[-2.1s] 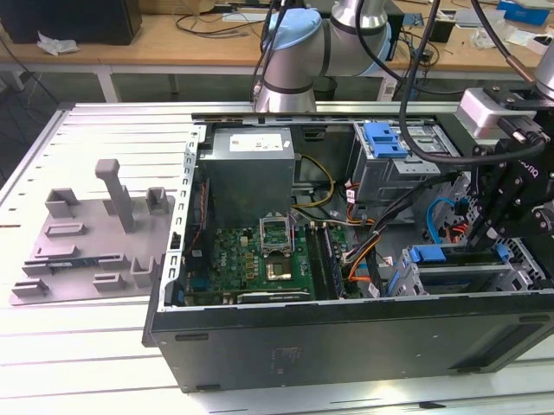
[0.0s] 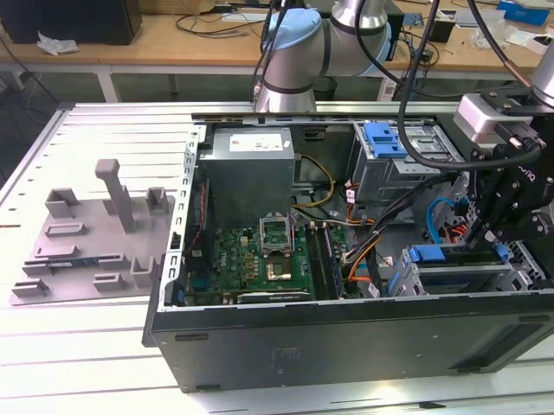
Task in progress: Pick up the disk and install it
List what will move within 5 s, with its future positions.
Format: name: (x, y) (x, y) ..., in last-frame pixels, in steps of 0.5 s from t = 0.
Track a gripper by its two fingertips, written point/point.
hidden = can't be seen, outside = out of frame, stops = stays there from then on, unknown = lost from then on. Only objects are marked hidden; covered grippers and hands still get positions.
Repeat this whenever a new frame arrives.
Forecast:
gripper: (476, 242)/(479, 246) (476, 242)/(479, 246) (476, 233)/(485, 247) (483, 224)/(493, 238) (488, 217)/(498, 231) (488, 217)/(498, 231) (488, 217)/(498, 231) (488, 216)/(498, 230) (487, 213)/(498, 226) (482, 201)/(493, 211) (480, 195)/(491, 205)

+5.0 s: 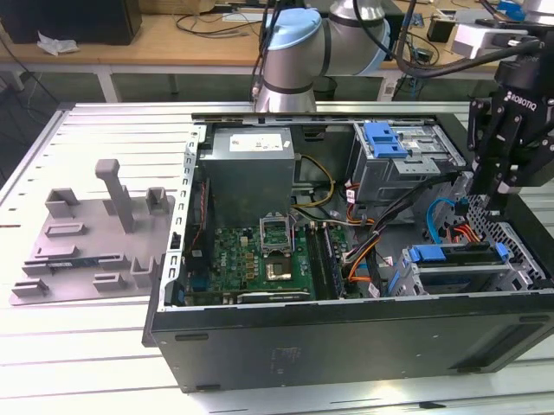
gripper: (480, 195)/(491, 205) (477, 193)/(492, 206) (464, 200)/(478, 213) (457, 205)/(466, 214) (455, 206)/(464, 215) (454, 210)/(456, 212) (452, 210)/(455, 213) (452, 210)/(455, 213) (453, 212)/(455, 215) stops

